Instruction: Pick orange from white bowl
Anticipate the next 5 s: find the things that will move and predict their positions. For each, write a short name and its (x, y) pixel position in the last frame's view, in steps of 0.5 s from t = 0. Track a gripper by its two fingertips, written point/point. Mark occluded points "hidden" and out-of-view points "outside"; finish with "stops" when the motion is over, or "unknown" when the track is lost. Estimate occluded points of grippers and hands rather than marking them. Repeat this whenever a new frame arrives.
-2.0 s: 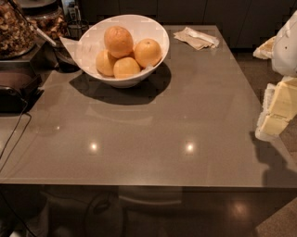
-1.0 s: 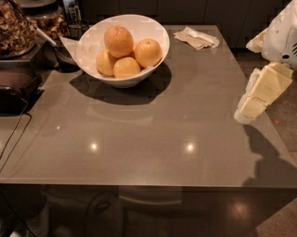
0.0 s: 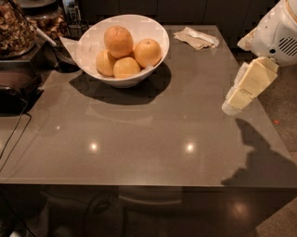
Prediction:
robot gripper: (227, 111)/(238, 44) (207, 95)/(225, 41) (194, 83)/(210, 38) (190, 80)/(208, 37) (175, 69)/(192, 33) (158, 57)/(174, 28) (141, 45)/(157, 22) (133, 41)/(149, 20) (119, 32)/(137, 13) (116, 33)/(134, 14) (110, 35)/(130, 17)

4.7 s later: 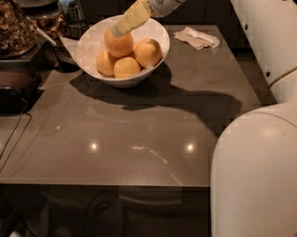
orange: (118, 41) (118, 41) (118, 41) (118, 41) (118, 41) (118, 41) (118, 41) (118, 41) (118, 41) (118, 36) (116, 30)
robot gripper: (115, 33)/(133, 14) (108, 36)/(128, 18) (104, 40)/(125, 22) (101, 44)/(124, 26) (100, 46)/(123, 29) (102, 48)/(123, 32) (105, 48)/(123, 35) (108, 48)/(123, 36) (107, 46)/(123, 36) (107, 42)/(122, 31) (106, 37)/(122, 25)

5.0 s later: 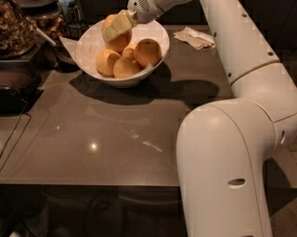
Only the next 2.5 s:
orange: (116, 30) (115, 30) (114, 31) (117, 34) (119, 38) (121, 41)
robot gripper: (106, 37)/(122, 25) (105, 37)/(120, 25) (103, 37)/(119, 25) (105, 41)/(120, 29) (106, 45)/(122, 32) (107, 48)/(123, 34)

